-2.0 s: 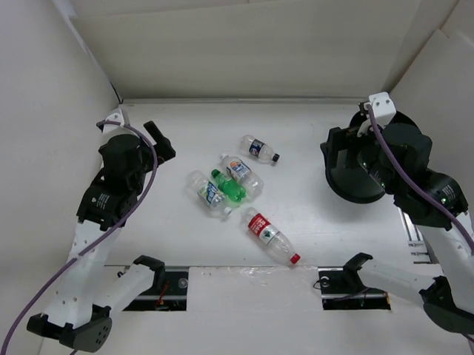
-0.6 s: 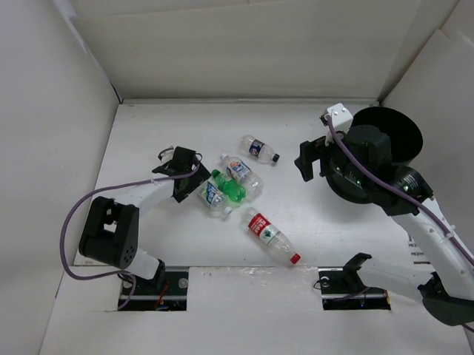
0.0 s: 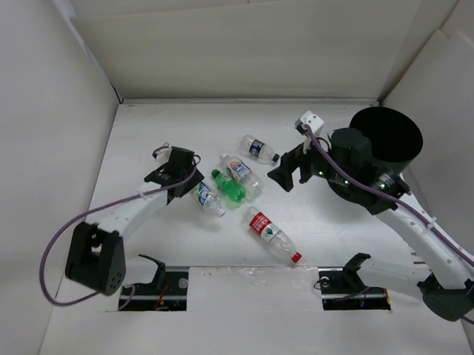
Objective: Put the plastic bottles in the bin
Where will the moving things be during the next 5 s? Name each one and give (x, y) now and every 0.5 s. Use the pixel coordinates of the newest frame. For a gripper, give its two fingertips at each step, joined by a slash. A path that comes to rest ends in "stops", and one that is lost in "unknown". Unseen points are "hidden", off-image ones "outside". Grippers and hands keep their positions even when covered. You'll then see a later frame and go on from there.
clear bottle with blue-green label: (203, 195) (216, 162) (239, 133) (343, 127) (373, 139) hidden hidden hidden hidden hidden hidden
green bottle: (229, 186) (229, 186) (229, 186) (229, 186) (229, 186) (229, 186) (223, 186) (214, 182) (209, 149) (214, 138) (278, 113)
robot's left gripper: (188, 185)/(198, 177) (211, 139)/(220, 137) (212, 126)/(230, 125) (204, 118)/(228, 108) (204, 156)/(228, 146) (208, 190)/(230, 178) (214, 190)/(229, 179) (209, 185)/(218, 178) (206, 144)/(216, 142) (205, 142)/(216, 141) (196, 112)/(220, 101)
robot's right gripper: (267, 173)/(287, 154) (218, 169)/(230, 154) (213, 158)/(220, 151) (351, 95)/(369, 100) (387, 122)/(415, 137) (371, 116)/(402, 129) (335, 124)/(366, 129) (259, 167)/(276, 151) (214, 179)/(222, 159) (199, 162)/(203, 153) (282, 111)/(296, 109)

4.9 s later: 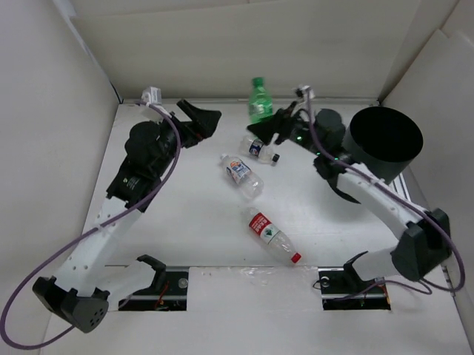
green bottle: (261, 107) (358, 140) (376, 150) (376, 151) hidden (376, 151) (376, 151) hidden hidden hidden hidden
clear bottle with orange-blue label: (242, 175) (242, 175) (242, 175) (238, 180) (233, 177) (235, 147) (241, 126) (315, 98) (361, 120) (378, 156) (378, 156)
robot's left gripper: (197, 121)/(219, 112) (227, 135)/(252, 128) (225, 156)/(250, 147) (222, 179)/(244, 168) (225, 175)/(235, 169) (231, 129)/(243, 125) (236, 122)/(247, 119) (223, 114)/(248, 105) (238, 127)/(263, 120) (242, 135)/(265, 124) (244, 151)/(262, 135)
robot's right gripper: (248, 126)/(259, 120) (375, 121)/(401, 138) (382, 129)/(410, 147) (363, 126)/(391, 138) (306, 139)/(330, 134) (245, 165)/(260, 152) (223, 161)/(235, 149) (289, 118)/(303, 116) (361, 127)/(384, 139) (385, 131)/(410, 149) (365, 129)/(390, 142)

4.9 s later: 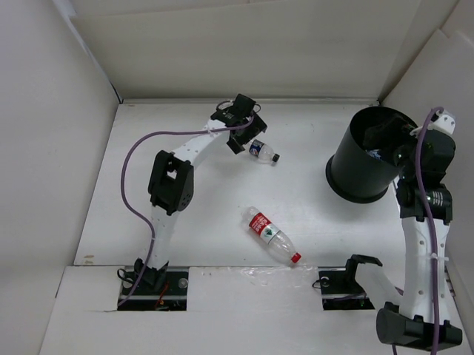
small bottle with black cap: (260, 149) (256, 151) (249, 142) (252, 137) (255, 133) (303, 135) (359, 141) hidden hidden hidden hidden
large bottle with red label: (272, 235) (272, 235) (272, 235) (272, 235) (272, 235) (272, 235) (272, 235) (272, 235) (270, 234) (268, 215) (268, 173)
robot's left gripper: (244, 149)/(263, 132) (248, 144)/(251, 142) (241, 134)/(249, 129) (247, 126)/(255, 122) (248, 119)/(256, 116) (242, 124)/(265, 114) (260, 189)/(288, 184) (248, 211)/(274, 200) (241, 227)/(264, 216) (242, 205)/(251, 201) (248, 149)/(260, 145)
robot's right gripper: (369, 129)/(394, 143) (345, 130)/(369, 134) (278, 155)/(298, 145) (253, 149)/(269, 137) (241, 144)/(253, 138) (332, 107)/(346, 110) (376, 123)/(402, 138) (372, 126)/(398, 140) (343, 132)/(368, 139) (294, 162)/(314, 147) (256, 198)/(266, 176)

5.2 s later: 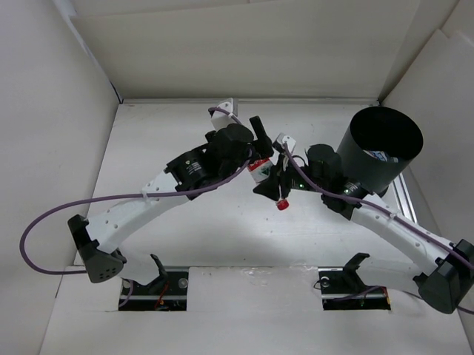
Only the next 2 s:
large bottle with red label: (263, 170) (318, 124) (366, 123) (381, 128) (378, 136)
robot's left gripper: (240, 149)/(269, 140) (209, 143)/(238, 131) (197, 147)/(229, 139) (202, 126)/(238, 120) (131, 146)/(164, 138)
robot's right gripper: (254, 188)/(258, 181) (330, 99)/(344, 98) (376, 110)/(406, 119) (358, 110)/(393, 113) (377, 151)/(416, 148)

